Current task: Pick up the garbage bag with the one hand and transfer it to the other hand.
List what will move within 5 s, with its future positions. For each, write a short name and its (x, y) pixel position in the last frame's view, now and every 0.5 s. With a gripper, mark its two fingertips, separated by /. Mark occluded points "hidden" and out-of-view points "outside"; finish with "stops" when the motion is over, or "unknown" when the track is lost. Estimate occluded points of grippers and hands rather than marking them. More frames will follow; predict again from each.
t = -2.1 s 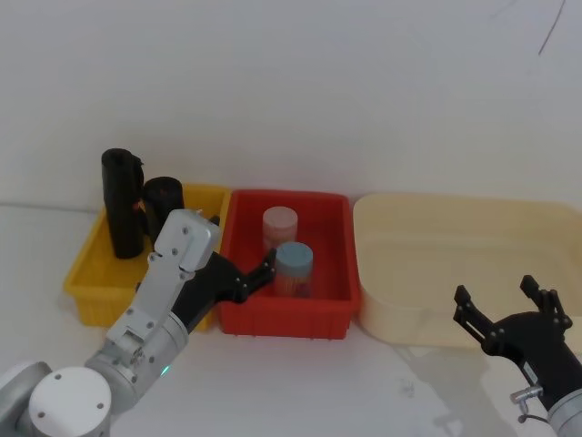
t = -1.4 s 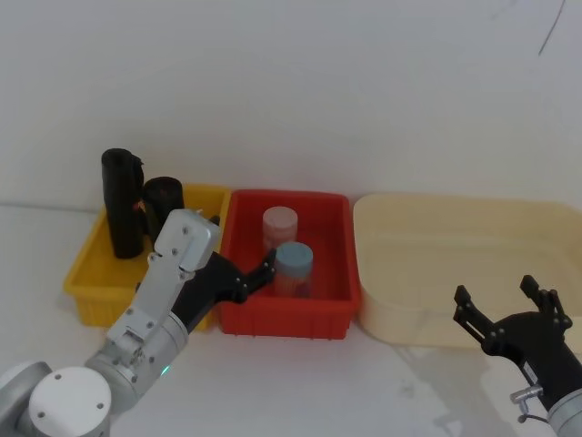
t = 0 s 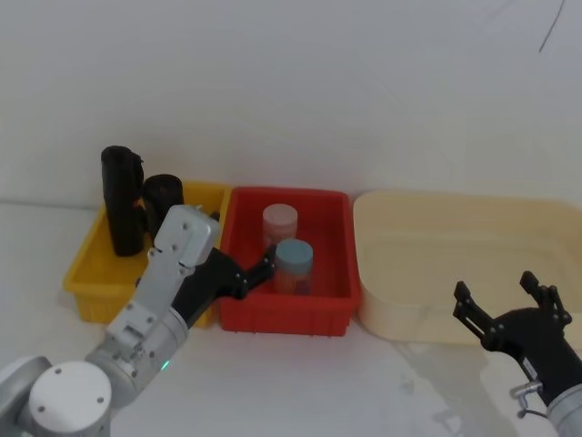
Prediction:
left gripper: (215, 215)/(273, 249) (203, 188)/(264, 220) (139, 186)/(201, 225) (70, 196)/(135, 236) (49, 194)/(112, 230) (76, 193)/(130, 226) (115, 191)/(161, 222) (140, 185)/(182, 211) (155, 176)/(189, 200) stops
right gripper: (460, 286)/(527, 275) (425, 255)/(486, 244) (379, 229)/(438, 216) (337, 222)/(393, 205) (308, 230)/(362, 210) (296, 233)/(350, 212) (292, 233)/(347, 213) (290, 232)/(345, 212) (288, 234)/(343, 215) (282, 239)/(336, 220) (271, 247)/(321, 226)

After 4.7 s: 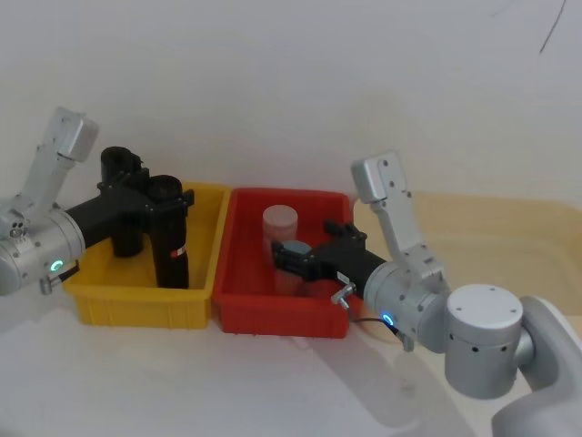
right gripper: (276, 245)/(327, 224) (267, 249)/(317, 227) (265, 255)/(314, 231) (266, 256)/(315, 231) (266, 259)/(314, 234) (266, 262)/(313, 237) (267, 263)/(311, 239) (269, 263)/(308, 241) stops

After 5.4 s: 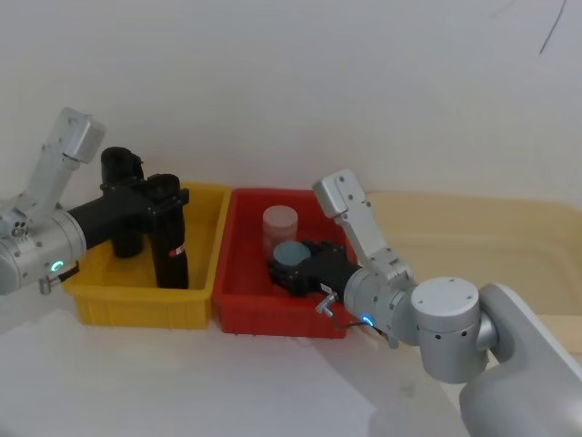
black garbage bag roll: (166, 232) (166, 222) (166, 211) (168, 194) (188, 151) (237, 110) (289, 101) (303, 103) (311, 104) stops
toothpick jar with blue lid: (291, 270) (290, 262) (288, 253) (291, 235) (315, 180) (367, 148) (399, 169) (428, 183) (451, 196) (464, 221) (473, 248)
left gripper: (163, 178)/(186, 195) (162, 168)/(186, 183) (161, 157)/(186, 172) (164, 139)/(189, 154) (186, 93)/(210, 110) (238, 51)/(259, 70) (293, 41)/(313, 61) (309, 44)/(328, 64) (319, 46)/(337, 66) stops
right gripper: (271, 262)/(306, 243) (270, 251)/(305, 233) (269, 241)/(304, 222) (272, 220)/(308, 202) (296, 164)/(336, 145) (348, 134)/(390, 114) (380, 154)/(422, 134) (408, 168)/(452, 149) (430, 181)/(473, 163) (435, 192)/(482, 172) (432, 199)/(488, 175)

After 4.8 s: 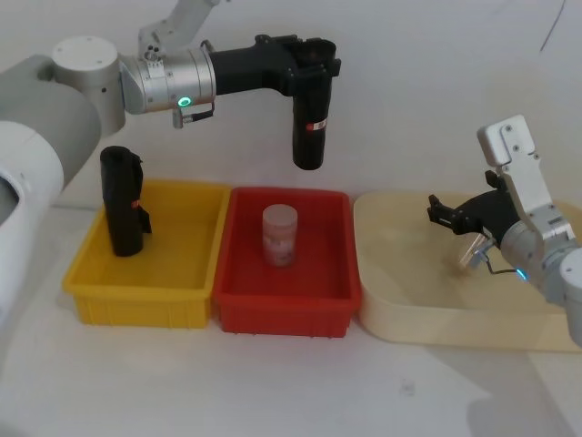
right gripper: (432, 198)/(488, 175) (429, 194)/(485, 171) (411, 170)/(467, 150) (390, 146)/(447, 132) (384, 135)/(440, 125) (397, 146)/(452, 134) (394, 153)/(449, 140) (378, 151)/(433, 136) (354, 144)/(408, 128) (332, 135)/(386, 117) (311, 127)/(365, 108)

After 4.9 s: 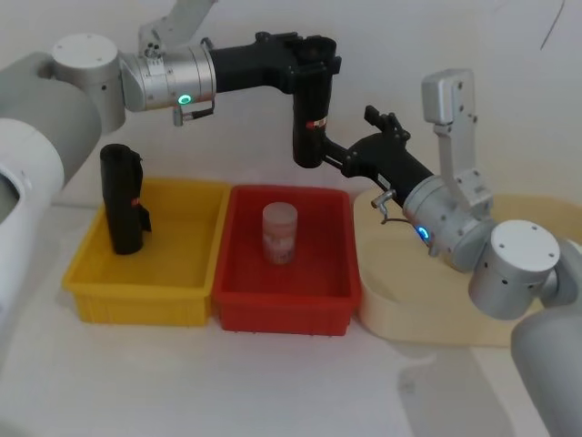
right gripper: (315, 128)/(369, 109) (295, 124)/(349, 105) (285, 119)/(336, 100) (278, 112)/(329, 94) (274, 105)/(324, 87) (276, 100)/(319, 84) (279, 98)/(316, 83) (281, 97)/(313, 83) (282, 96)/(313, 83) (282, 94)/(313, 80) (296, 91)/(328, 78)

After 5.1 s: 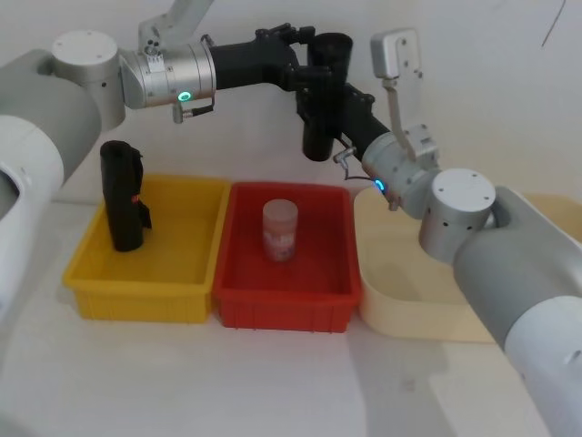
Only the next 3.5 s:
black garbage bag roll: (324, 96) (394, 96) (474, 101) (499, 114) (486, 202) (467, 250) (444, 270) (420, 290)
right gripper: (300, 91)/(332, 77) (371, 87)/(404, 76) (448, 91)/(483, 80) (470, 104)/(508, 92) (464, 123)/(508, 110) (461, 133)/(509, 118) (460, 137)/(511, 119) (458, 140)/(512, 121)

